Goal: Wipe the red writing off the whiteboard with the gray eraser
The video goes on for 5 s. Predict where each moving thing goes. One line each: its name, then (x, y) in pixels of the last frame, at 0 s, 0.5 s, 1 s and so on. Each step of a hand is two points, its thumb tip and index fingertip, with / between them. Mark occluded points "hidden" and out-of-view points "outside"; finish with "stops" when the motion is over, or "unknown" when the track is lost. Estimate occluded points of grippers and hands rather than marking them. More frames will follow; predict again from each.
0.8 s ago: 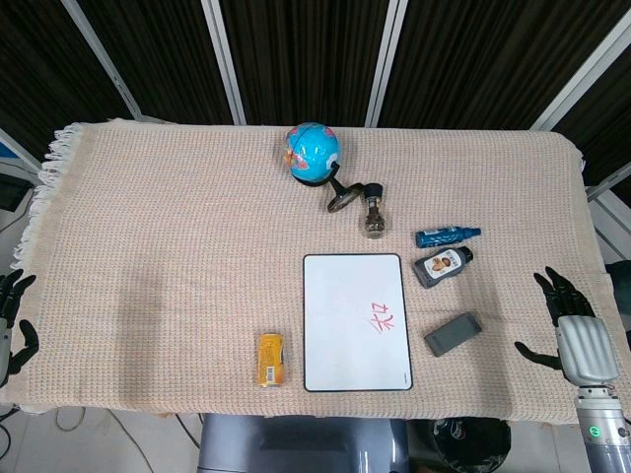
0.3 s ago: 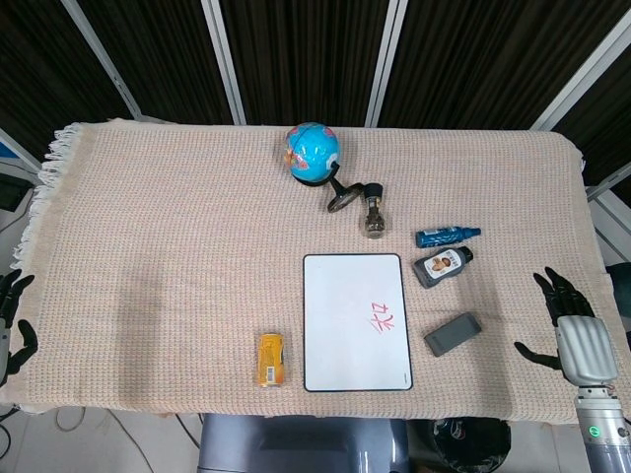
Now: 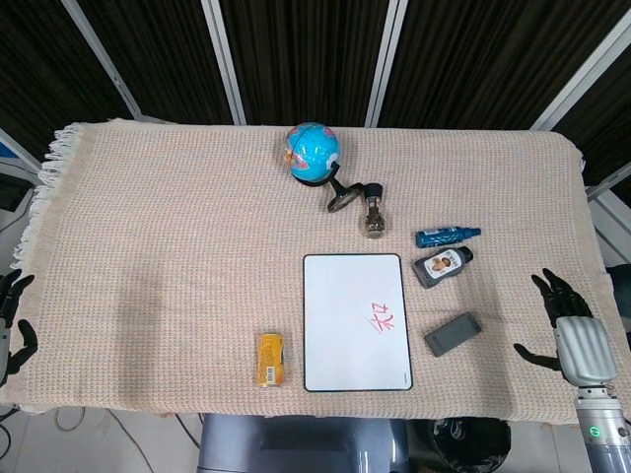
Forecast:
gray eraser: (453, 334) (453, 334) (453, 334) (453, 334) (453, 334) (453, 334) (453, 334) (453, 334) (451, 333) (444, 326) (418, 312)
right robot hand: (514, 345)/(531, 275) (501, 361)/(505, 288) (476, 355)/(468, 296) (455, 349)/(437, 305) (453, 347)/(433, 313) (458, 348)/(438, 313) (459, 348)/(441, 317) (458, 347)/(441, 320) (456, 344)/(441, 321) (449, 336)/(435, 315) (422, 323)/(409, 301)

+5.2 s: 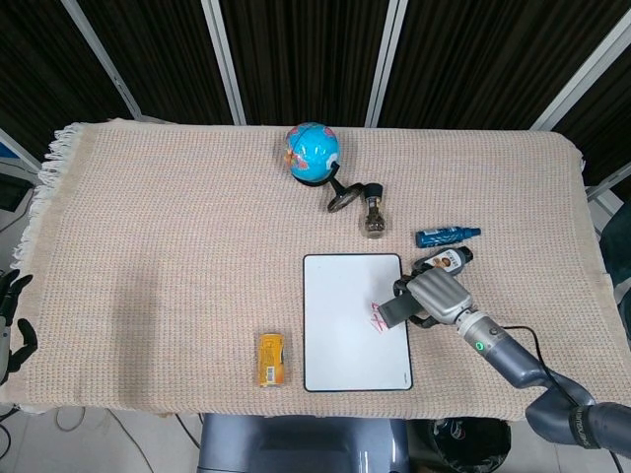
gray eraser: (405, 306) (372, 308) (361, 302) (365, 309) (377, 329) (379, 333) (379, 313) (381, 311) (388, 319) (424, 315) (461, 307)
right robot hand: (410, 317)/(396, 296) (378, 319)/(362, 298) (366, 313)/(352, 292) (370, 320)/(356, 299) (381, 339)/(366, 319) (384, 342)/(368, 323) (383, 323)/(369, 303) (385, 323)/(372, 302) (394, 330)/(379, 309) (428, 326)/(415, 304) (463, 319)/(454, 296)

